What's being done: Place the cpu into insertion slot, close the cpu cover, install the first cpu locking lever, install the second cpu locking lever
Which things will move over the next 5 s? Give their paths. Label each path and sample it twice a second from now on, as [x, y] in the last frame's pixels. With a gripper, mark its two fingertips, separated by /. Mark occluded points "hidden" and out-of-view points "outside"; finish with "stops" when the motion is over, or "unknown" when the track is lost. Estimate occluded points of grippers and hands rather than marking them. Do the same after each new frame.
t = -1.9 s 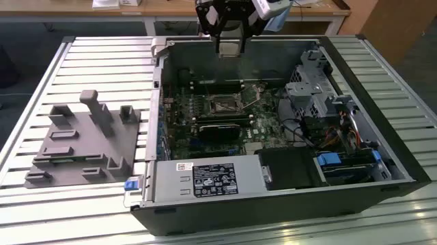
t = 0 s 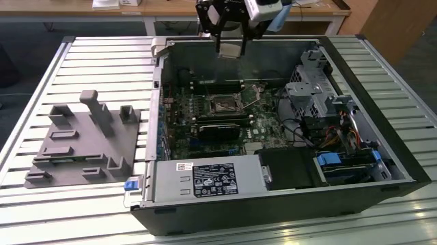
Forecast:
silver square CPU: [230, 50] [230, 51] [230, 52] [230, 52] [231, 53] [231, 54] [231, 55] [231, 57] stops
gripper: [239, 59]/[219, 57] [240, 60]/[220, 57] [240, 62]/[220, 57] [241, 62]/[221, 57] [241, 63]/[222, 57] [241, 64]/[223, 57] [241, 66]/[224, 58] [241, 68]/[225, 58] [240, 70]/[226, 59] stops

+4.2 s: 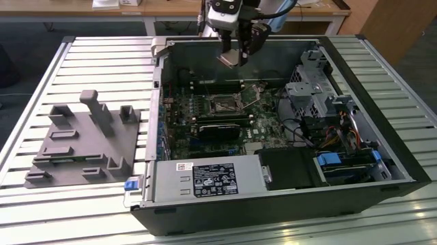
silver square CPU: [231, 59] [231, 59] [231, 60] [231, 61] [231, 62] [231, 63] [231, 65] [231, 67] [231, 68] stops
gripper: [240, 70]/[226, 60] [240, 72]/[227, 60] [240, 73]/[228, 61] [239, 74]/[229, 62] [238, 75]/[229, 62] [238, 77]/[229, 64] [237, 79]/[229, 66] [236, 80]/[230, 67] [236, 82]/[230, 69] stops

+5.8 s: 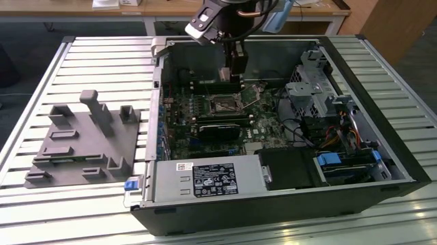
silver square CPU: [230, 74] [229, 76] [229, 79] [229, 80] [229, 82] [228, 83] [228, 83] [228, 85] stops
gripper: [233, 87]/[230, 74] [232, 89]/[229, 76] [232, 91]/[229, 78] [232, 93]/[229, 80] [232, 94]/[228, 81] [231, 94]/[228, 82] [231, 95]/[228, 83] [231, 96]/[228, 84] stops

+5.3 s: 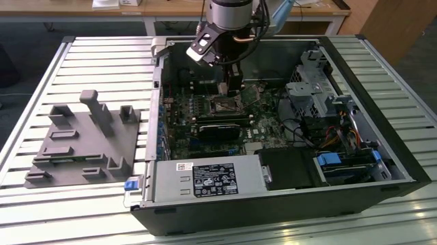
silver square CPU: [227, 88] [227, 90] [226, 92] [226, 93] [225, 94] [225, 96] [225, 97] [225, 98] stops
gripper: [230, 100]/[227, 88] [230, 102]/[227, 90] [229, 103]/[226, 91] [228, 104]/[226, 92] [228, 106]/[225, 93] [228, 107]/[225, 95] [228, 108]/[225, 96] stops

